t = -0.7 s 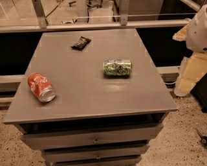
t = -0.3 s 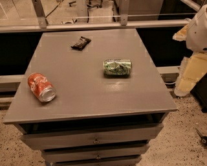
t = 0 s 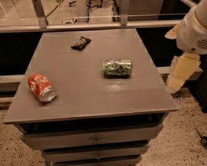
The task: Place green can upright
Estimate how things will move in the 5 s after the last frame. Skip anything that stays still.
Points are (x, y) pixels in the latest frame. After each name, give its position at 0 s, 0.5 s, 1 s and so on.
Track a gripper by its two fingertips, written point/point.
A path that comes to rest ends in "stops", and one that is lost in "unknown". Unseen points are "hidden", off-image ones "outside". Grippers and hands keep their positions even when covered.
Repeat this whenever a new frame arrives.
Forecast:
green soda can: (118, 68) (118, 68) (118, 68) (118, 68) (118, 67) (118, 66) (118, 59) (119, 49) (117, 45) (114, 45) (114, 50)
robot gripper: (169, 91)/(166, 36) (137, 82)/(136, 34) (118, 80)/(118, 38) (109, 83)/(110, 45) (108, 80)/(109, 54) (107, 76)/(108, 61) (107, 67)/(108, 53) (107, 55)/(109, 40) (107, 48)/(108, 34) (105, 45)/(107, 31) (106, 48)/(109, 35)

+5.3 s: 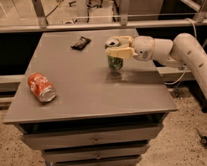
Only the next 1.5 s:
green soda can: (114, 54) (116, 59) (117, 60) (118, 61)
robot gripper: (107, 52)/(110, 39) (109, 56)/(112, 44) (115, 66)/(117, 45) (119, 74)/(123, 44)

